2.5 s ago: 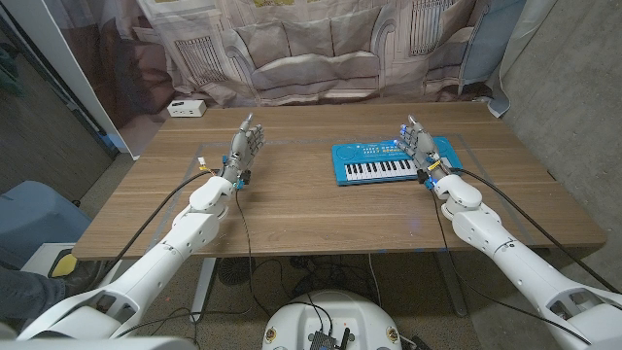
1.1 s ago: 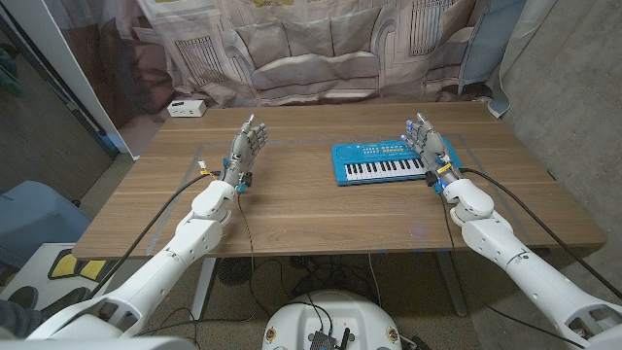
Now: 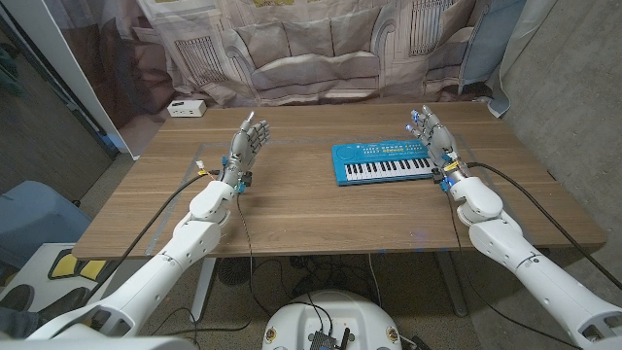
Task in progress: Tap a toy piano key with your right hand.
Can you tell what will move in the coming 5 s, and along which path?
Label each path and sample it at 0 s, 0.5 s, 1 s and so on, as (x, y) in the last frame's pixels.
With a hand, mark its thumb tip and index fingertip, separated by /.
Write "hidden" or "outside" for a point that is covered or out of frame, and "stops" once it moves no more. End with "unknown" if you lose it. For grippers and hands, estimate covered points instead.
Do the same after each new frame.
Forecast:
right robot hand: (425, 107)/(413, 113) (431, 105)/(419, 110) (438, 105)/(425, 109) (443, 107)/(431, 110) (446, 109)/(436, 112) (450, 110)/(441, 113) (453, 112)/(445, 115) (457, 114)/(449, 116) (461, 116)/(454, 117) (462, 119)/(458, 118) (462, 122)/(461, 119)

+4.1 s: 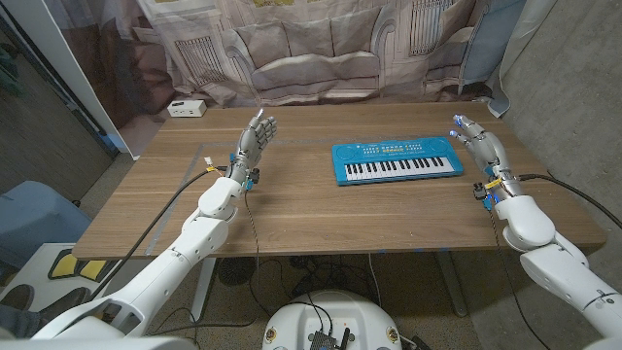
right robot hand: (462, 117)/(455, 118) (462, 120)/(458, 119) (462, 123)/(462, 119) (460, 125)/(465, 120) (457, 129)/(465, 120) (453, 132)/(463, 119) (448, 135)/(461, 119) (444, 139)/(458, 120) (440, 142)/(455, 122) (436, 145)/(452, 125) (435, 146)/(449, 129)

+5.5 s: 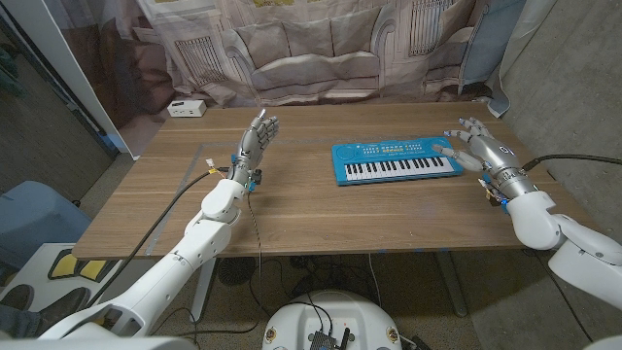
right robot hand: (433, 147)/(445, 133) (433, 147)/(444, 136) (431, 149)/(444, 138) (431, 153)/(444, 142) (430, 155)/(443, 146) (429, 156)/(441, 149) (427, 160)/(439, 153) (425, 162)/(436, 156) (424, 163)/(434, 158) stops

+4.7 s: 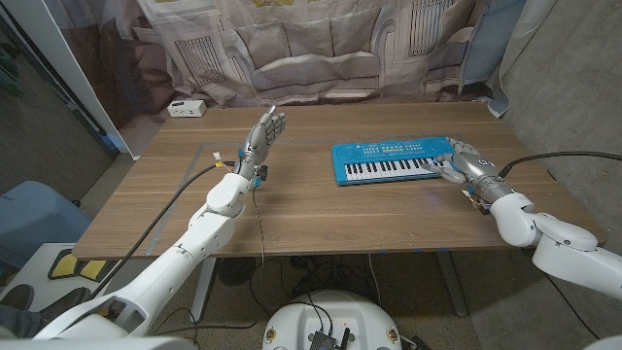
robot's right hand: (425, 160) (425, 161) (424, 164) (423, 166) (425, 168) (425, 169) (424, 171) stops

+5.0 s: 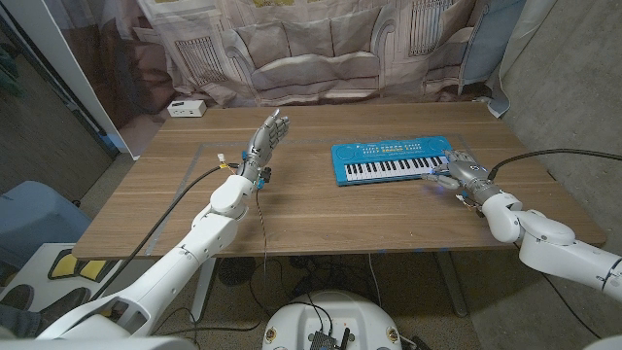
right robot hand: (421, 176)/(431, 172) (421, 176)/(431, 172) (421, 176)/(431, 172) (422, 176)/(431, 172) (422, 175)/(432, 171) (422, 174)/(433, 168) (423, 174)/(434, 163) (424, 173)/(435, 157) (424, 173)/(439, 149) (425, 172)/(442, 142) (425, 168)/(444, 140)

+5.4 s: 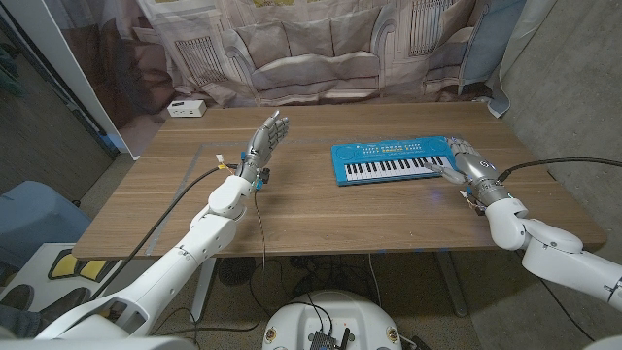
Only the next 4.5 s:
right robot hand: (425, 165)/(445, 138) (425, 158)/(446, 133) (426, 152)/(446, 128) (425, 146)/(444, 125) (424, 140)/(441, 122) (422, 134)/(437, 119) (420, 128)/(432, 117) (420, 122)/(428, 115) (420, 117)/(424, 112) (420, 114)/(421, 112)

